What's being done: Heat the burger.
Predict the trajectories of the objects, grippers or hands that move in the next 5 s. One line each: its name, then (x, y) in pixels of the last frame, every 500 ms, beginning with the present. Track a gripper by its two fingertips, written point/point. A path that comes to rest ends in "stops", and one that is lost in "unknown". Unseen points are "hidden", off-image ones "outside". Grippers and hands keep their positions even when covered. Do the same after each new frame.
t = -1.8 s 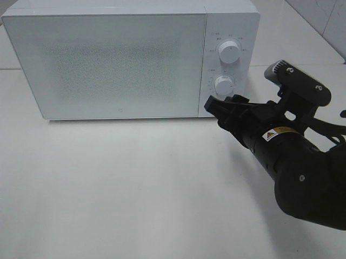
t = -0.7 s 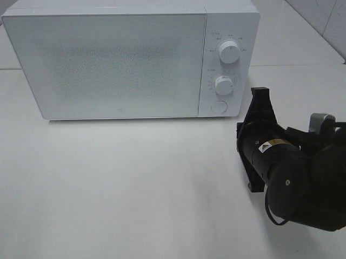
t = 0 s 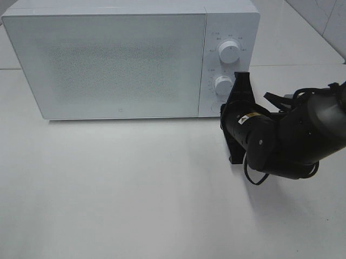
white microwave door: (111, 67) (111, 67) (111, 67) (111, 67) (106, 83) (70, 111) (36, 127) (34, 128) (33, 129) stops
right gripper: (225, 107)/(225, 112) (221, 106)/(221, 111) (219, 105)/(219, 110) (218, 105)/(218, 109) (217, 105)/(217, 109) (217, 104)/(217, 108) (219, 102)/(219, 106) (208, 113)/(210, 118) (198, 125)/(201, 129) (187, 136)/(191, 140) (215, 104)/(217, 113)

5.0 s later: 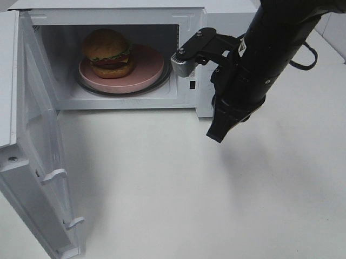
burger: (108, 53) (108, 53) (108, 53) (108, 53) (108, 53) (108, 53) (108, 53) (109, 54) (113, 55) (115, 59) (112, 60)
pink plate: (122, 69) (122, 69) (122, 69) (122, 69) (122, 69) (122, 69) (122, 69) (123, 69) (127, 71) (130, 74) (128, 76)
right gripper: (215, 104)/(217, 113) (218, 97)/(219, 113) (208, 81)/(210, 110) (184, 79)/(187, 107) (161, 76)/(164, 105) (144, 77)/(147, 105) (136, 80)/(139, 108) (133, 87)/(135, 101) (136, 88)/(138, 94) (142, 91)/(143, 97) (143, 94)/(144, 99)

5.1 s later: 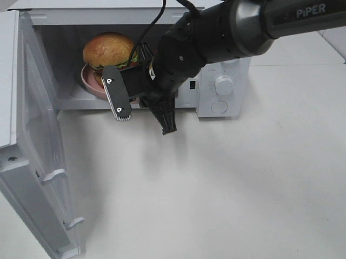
burger: (112, 60) (119, 70) (141, 75) (171, 77) (229, 84) (297, 74) (345, 74) hidden hidden hidden hidden
pink plate: (127, 77) (136, 87) (157, 94) (187, 100) (245, 109) (311, 104) (345, 103) (345, 118) hidden hidden hidden
right gripper: (143, 94)/(144, 100) (160, 104)/(161, 109) (189, 111)/(190, 117) (226, 116)/(228, 123) (269, 127)/(271, 134) outside outside (345, 151)/(345, 157) (345, 162)/(345, 168) (345, 164)/(345, 171) (345, 169)/(345, 176)

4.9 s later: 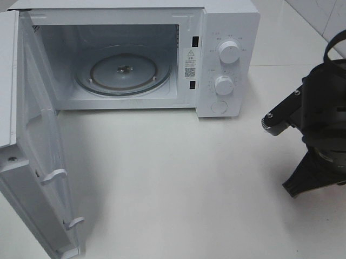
right gripper: (345, 168)/(345, 175) (345, 173)/(345, 180) (343, 183)/(341, 189) (339, 190)/(336, 197) (343, 187)/(335, 202) (345, 179)/(329, 202) (333, 165)/(314, 191) (319, 154)/(296, 180) outside outside outside

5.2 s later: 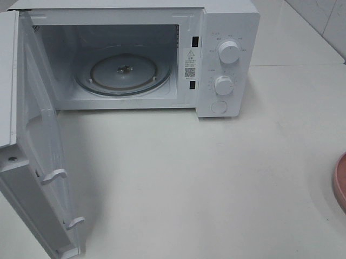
white microwave door: (31, 129) (31, 129) (31, 129) (31, 129) (31, 129) (31, 129) (31, 129) (31, 129) (32, 129) (33, 129) (44, 122)

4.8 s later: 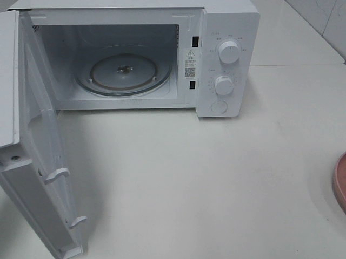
white microwave door: (33, 129) (59, 112) (86, 95) (108, 79) (110, 70) (111, 67) stops
left gripper: outside outside outside (98, 52)/(102, 55) (131, 38)/(135, 41) (160, 38)/(165, 40) (165, 44)/(170, 46) (166, 63)/(172, 66) (137, 100)/(144, 104) (64, 99)/(72, 101) outside

